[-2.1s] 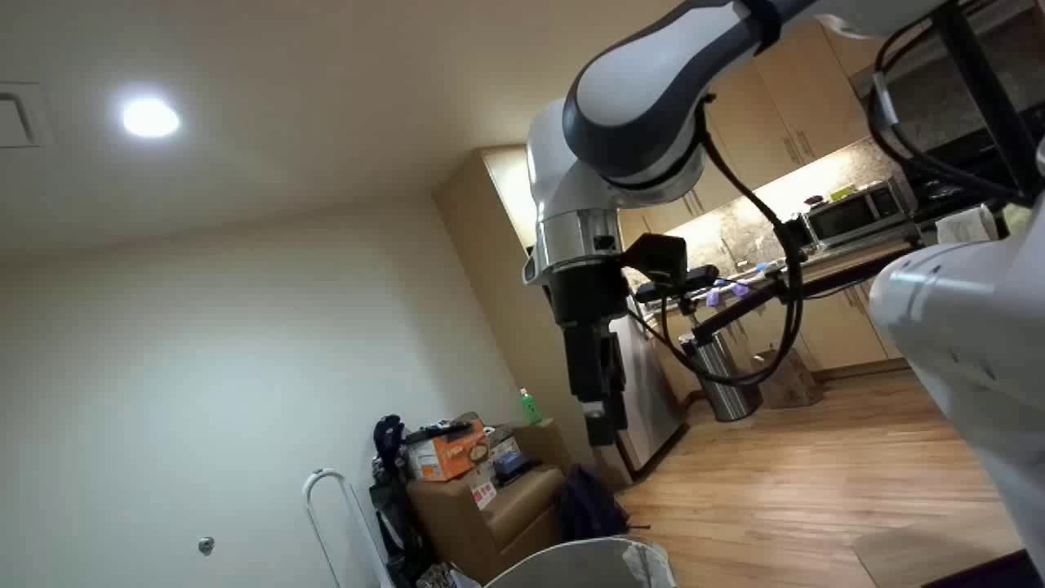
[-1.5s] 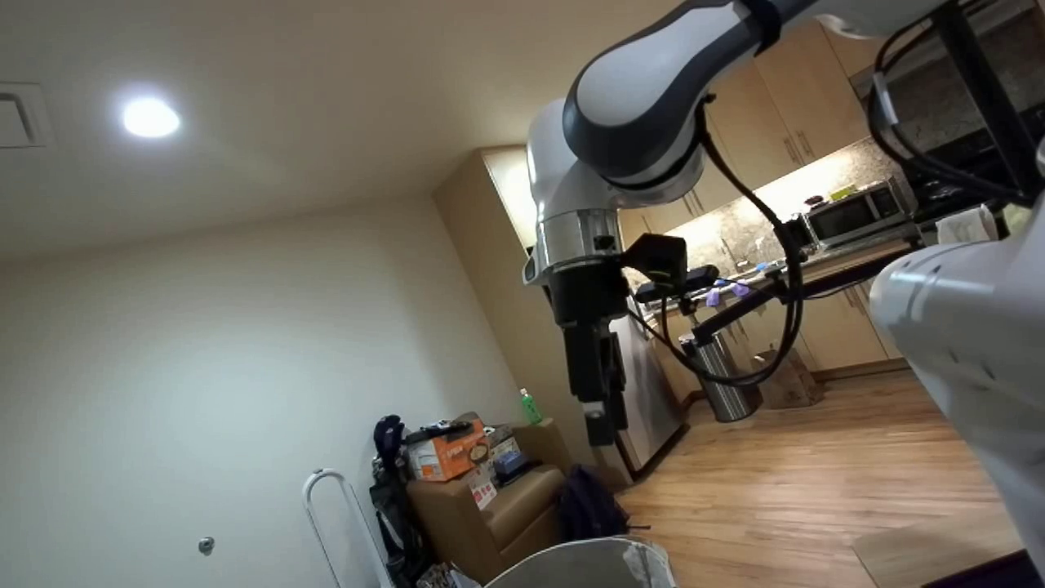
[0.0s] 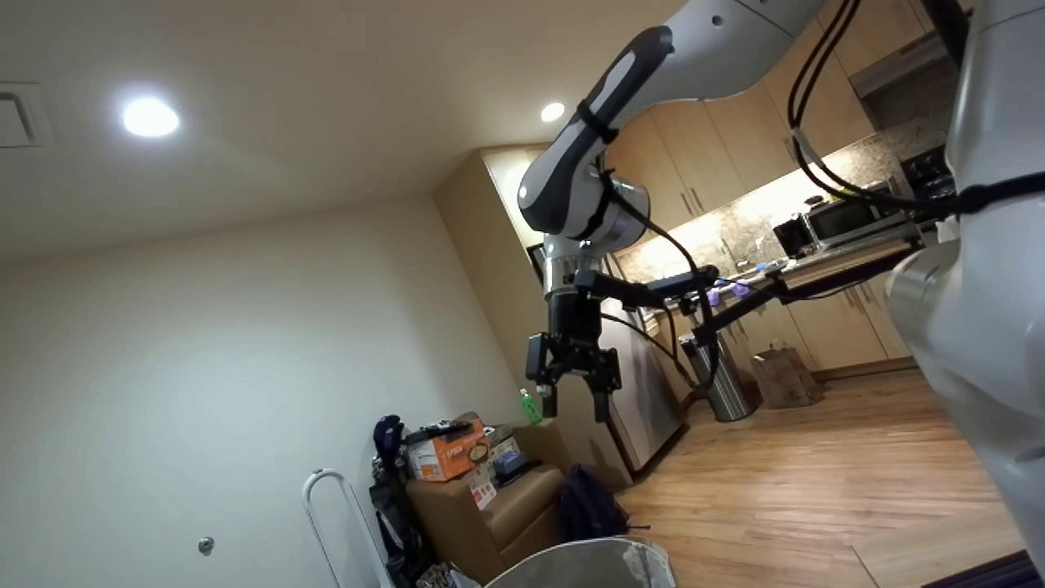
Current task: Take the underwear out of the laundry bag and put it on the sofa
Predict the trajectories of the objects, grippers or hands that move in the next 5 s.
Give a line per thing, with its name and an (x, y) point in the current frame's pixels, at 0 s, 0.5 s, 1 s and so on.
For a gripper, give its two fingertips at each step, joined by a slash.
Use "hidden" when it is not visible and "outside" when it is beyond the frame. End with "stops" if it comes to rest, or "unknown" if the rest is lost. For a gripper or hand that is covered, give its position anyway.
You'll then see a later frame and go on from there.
gripper: (602, 421)/(553, 418) (603, 426)/(553, 423) (636, 451)/(589, 457) (642, 462)/(595, 471) (642, 496)/(593, 505) (653, 505)/(606, 517) (632, 492)/(600, 521) (627, 500)/(595, 531) (625, 553)/outside outside outside

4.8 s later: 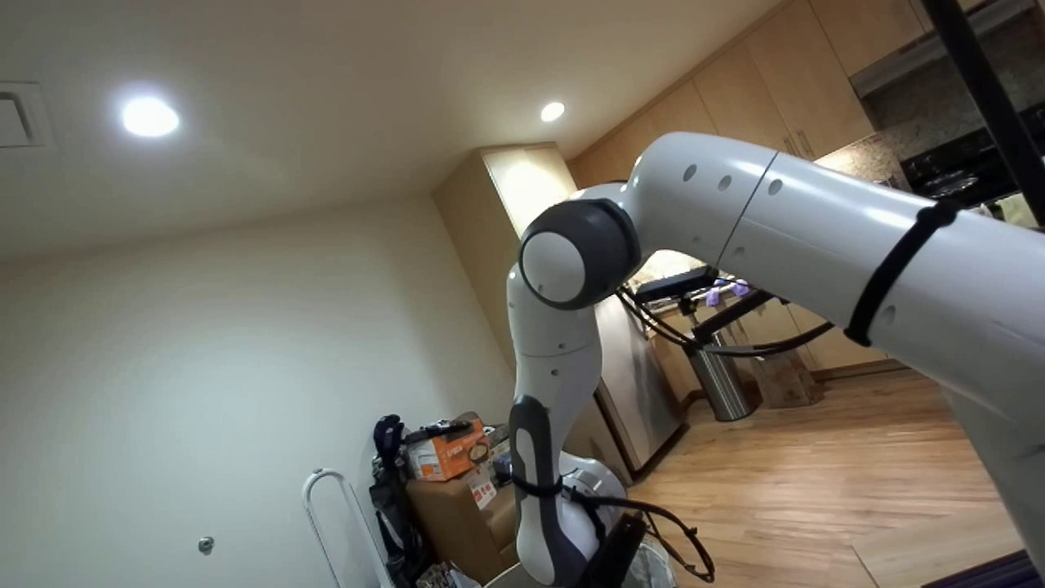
dark navy underwear: hidden hidden hidden (563, 576) (554, 565) (509, 543) (492, 530) (420, 517) (377, 505) (187, 511) (57, 524)
gripper: outside outside outside (549, 555)/(547, 558) (541, 529)/(539, 532) (474, 488)/(472, 491) (449, 448)/(447, 450) (357, 422)/(355, 424) (307, 363)/(305, 365) (146, 390)/(142, 393) outside

